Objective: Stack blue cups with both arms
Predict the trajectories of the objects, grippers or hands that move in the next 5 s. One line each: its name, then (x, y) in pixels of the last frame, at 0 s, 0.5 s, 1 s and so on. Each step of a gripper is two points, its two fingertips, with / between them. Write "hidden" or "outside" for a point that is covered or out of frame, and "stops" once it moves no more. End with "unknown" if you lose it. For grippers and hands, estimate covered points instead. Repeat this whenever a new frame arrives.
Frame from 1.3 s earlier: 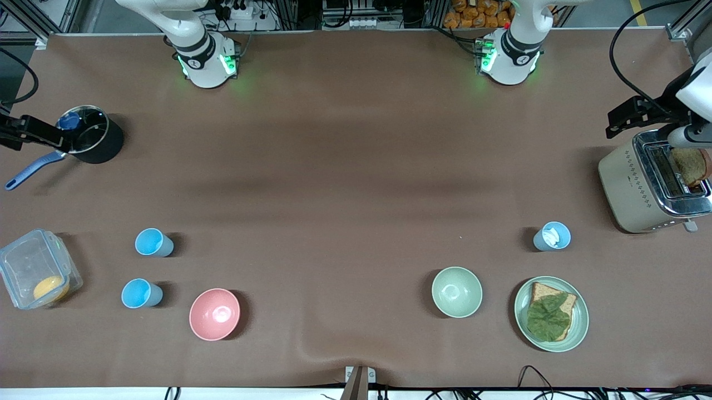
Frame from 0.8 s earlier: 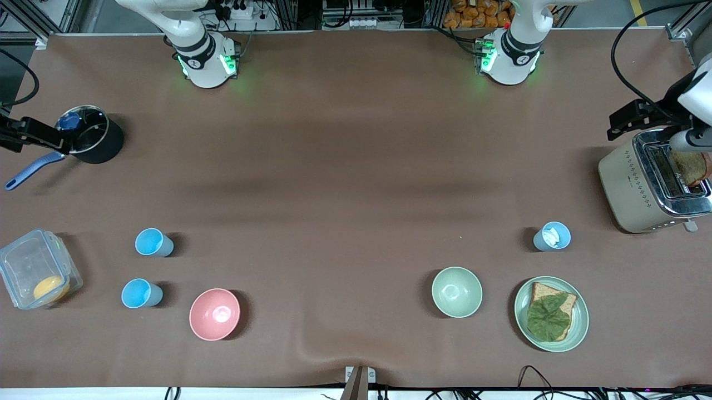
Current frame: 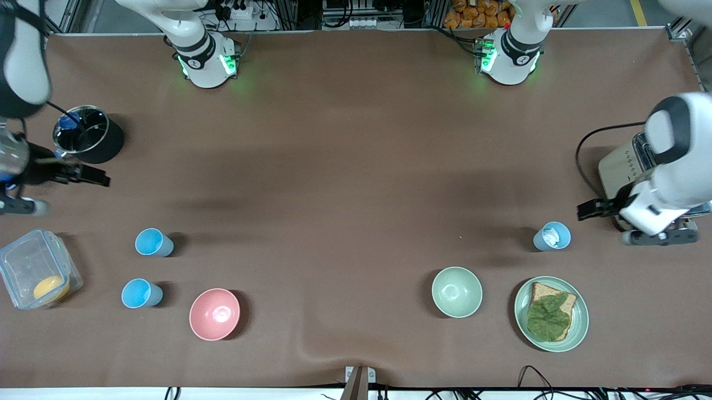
bright blue cup: (154, 242) (154, 242) (154, 242) (154, 242) (154, 242) (154, 242) (154, 241) (160, 242) (192, 248) (254, 229) (343, 190)
pale blue cup with white contents: (552, 237) (552, 237) (552, 237) (551, 237) (524, 238) (442, 208) (380, 184) (366, 177) stops
robot's left gripper: (580, 218)/(616, 217) (561, 226)/(592, 225) (554, 236)/(582, 234) (559, 238)/(566, 238) (535, 238)/(536, 238) (457, 212)/(458, 212) (381, 176)/(382, 175) (372, 173)/(378, 171) (365, 193)/(390, 180) (457, 223)/(491, 211) (500, 218)/(540, 210)
robot's right gripper: (71, 181)/(108, 183) (110, 214)/(142, 217) (104, 232)/(137, 231) (117, 237)/(147, 236) (123, 240)/(152, 239) (135, 239)/(150, 240) (143, 243)/(144, 243) (149, 244)/(151, 244) (177, 250)/(178, 250) (244, 228)/(245, 229) (335, 184)/(336, 184)

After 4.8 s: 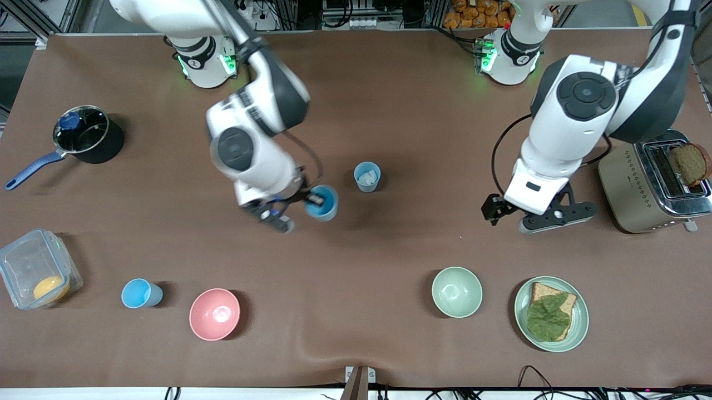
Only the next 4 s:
bright blue cup: (322, 203) (357, 181) (364, 176) (369, 170) (370, 167) (368, 170) stops
robot's left gripper: (494, 222)/(532, 213) (523, 214)/(565, 206) (547, 208)/(591, 201) (554, 203)/(598, 196) (562, 187)/(609, 179) (596, 177)/(642, 170) (588, 168)/(634, 162) (591, 155)/(639, 150) (590, 155)/(639, 152)
robot's right gripper: (312, 199)/(313, 199) (352, 168)/(352, 169) (355, 169)/(356, 169) (361, 163)/(362, 164) (364, 159)/(365, 160) (358, 158)/(366, 165) (299, 155)/(328, 172) (176, 186)/(212, 195) (100, 183)/(140, 182)

